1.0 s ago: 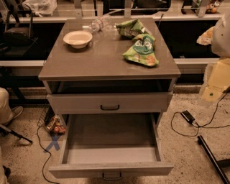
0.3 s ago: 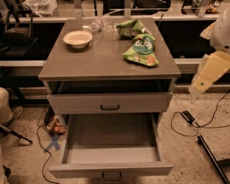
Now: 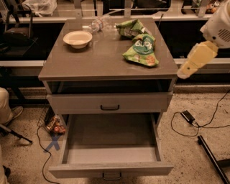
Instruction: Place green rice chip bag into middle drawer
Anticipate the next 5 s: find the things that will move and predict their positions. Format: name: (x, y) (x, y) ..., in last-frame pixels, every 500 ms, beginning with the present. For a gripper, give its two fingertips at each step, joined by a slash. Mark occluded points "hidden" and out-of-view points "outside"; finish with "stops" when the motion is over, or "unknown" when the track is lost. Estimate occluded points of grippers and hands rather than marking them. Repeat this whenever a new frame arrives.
green rice chip bag: (142, 51) (142, 51) (142, 51) (142, 51) (142, 51) (142, 51) (142, 51) (141, 50) (141, 51) (148, 46) (158, 47)
robot gripper: (181, 76)/(201, 31) (167, 61)/(196, 31) (156, 52)/(188, 34) (148, 49)/(182, 38) (139, 49)/(173, 40) (132, 51)/(166, 41) (130, 51)/(159, 42) (133, 51)/(152, 44) (139, 48)/(146, 44) (146, 42)/(152, 39) (155, 45)/(160, 40)

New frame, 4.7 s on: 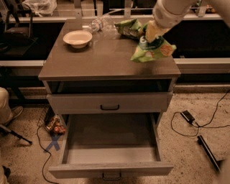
green rice chip bag: (152, 45) (161, 49) (163, 68) (162, 90) (159, 107) (147, 119) (131, 132) (120, 140) (116, 146) (115, 149) (117, 151)
robot gripper: (149, 41)/(156, 38) (158, 46)/(163, 42) (160, 65)/(164, 60) (158, 87)/(163, 82) (156, 103)/(160, 98) (146, 116)/(150, 111) (131, 129)/(135, 125) (120, 138)/(125, 134) (115, 144)/(119, 140) (113, 147)/(120, 142) (112, 150)/(126, 143)

